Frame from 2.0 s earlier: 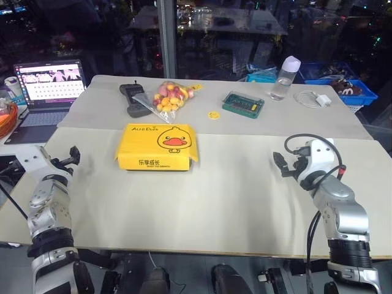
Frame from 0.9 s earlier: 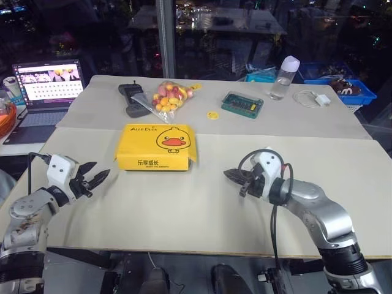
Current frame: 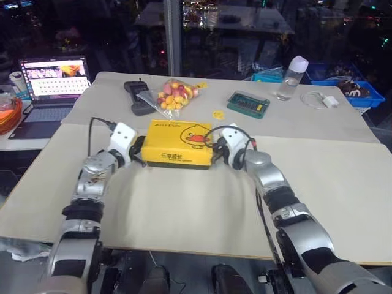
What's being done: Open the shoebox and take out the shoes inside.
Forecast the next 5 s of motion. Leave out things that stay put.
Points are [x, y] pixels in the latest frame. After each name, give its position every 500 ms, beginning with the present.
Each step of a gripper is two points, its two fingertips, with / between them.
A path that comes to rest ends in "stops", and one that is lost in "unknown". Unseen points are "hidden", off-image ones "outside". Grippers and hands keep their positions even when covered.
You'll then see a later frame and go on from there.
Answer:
shoebox with yellow duck lid: [178, 144] [188, 150] [197, 157] [201, 160] [201, 160] [201, 158] [202, 154] [202, 151] stops
left gripper: [149, 138]/[150, 142] [155, 150]/[156, 153] [162, 161]/[163, 164] [138, 179]/[140, 182] [141, 187]/[143, 190] [147, 182]/[150, 185] [152, 181]/[154, 184] [154, 175]/[156, 179] [150, 167]/[153, 170] [153, 167]/[155, 170] [143, 168]/[145, 171]
right gripper: [207, 147]/[208, 145] [221, 156]/[222, 154] [234, 165]/[235, 163] [257, 180]/[258, 178] [223, 199]/[224, 197] [222, 178]/[223, 175] [228, 129]/[230, 126] [218, 104]/[220, 98] [195, 156]/[196, 141] [194, 166]/[198, 154] [192, 166]/[195, 162]

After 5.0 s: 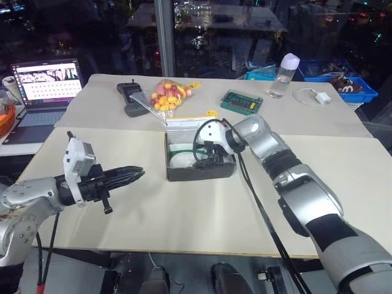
green shoe with white sole: [199, 160] [198, 156] [194, 147] [191, 150] [188, 152] [187, 152] [188, 152] [189, 152] [194, 108] [295, 107] [280, 148]
left gripper: [143, 168]/[145, 171] [147, 168]/[149, 171] [151, 167]/[153, 171] [152, 167]/[153, 171] [152, 167]/[154, 171] [152, 167]/[154, 171] [152, 168]/[154, 172] [152, 169]/[154, 173] [153, 171]/[154, 175] [155, 171]/[157, 175] [157, 170]/[159, 174]
right gripper: [192, 166]/[195, 162] [193, 158]/[195, 155] [191, 146]/[194, 135] [192, 147]/[194, 140] [193, 149]/[195, 146] [192, 151]/[194, 149] [190, 155]/[192, 153] [187, 157]/[190, 156] [194, 115]/[197, 113] [288, 116]/[290, 113] [272, 153]/[275, 148]

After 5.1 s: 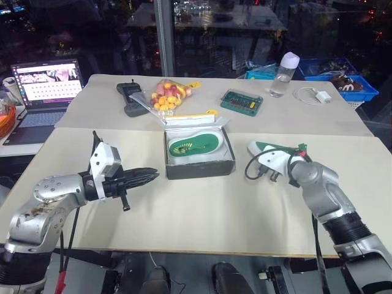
green shoe with white sole: [195, 145] [195, 145] [195, 145] [195, 146] [195, 150] [196, 155] [209, 154] [241, 144] [273, 134] [282, 158] [280, 175]
left gripper: [157, 170]/[159, 174] [158, 170]/[160, 173] [159, 171]/[161, 175] [158, 173]/[160, 177] [157, 172]/[159, 176] [156, 171]/[159, 175] [158, 171]/[160, 175] [161, 172]/[163, 175] [165, 172]/[167, 176] [177, 170]/[179, 174] [182, 168]/[183, 173]
right gripper: [268, 160]/[271, 156] [250, 141]/[260, 135] [210, 124]/[220, 114] [191, 149]/[196, 141] [191, 156]/[196, 147] [192, 162]/[197, 153] [205, 160]/[210, 152] [238, 147]/[242, 141] [271, 134]/[275, 131] [278, 154]/[281, 152] [276, 173]/[279, 168]

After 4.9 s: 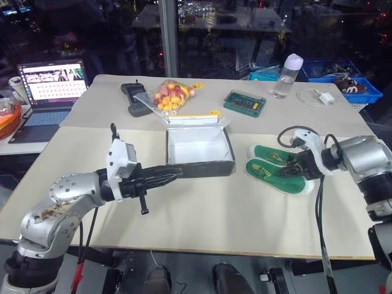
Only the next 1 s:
left gripper: [182, 168]/[183, 173] [183, 168]/[184, 172] [145, 148]/[148, 150]
right gripper: [274, 174]/[277, 171] [285, 169]/[289, 156] [265, 137]/[280, 126]

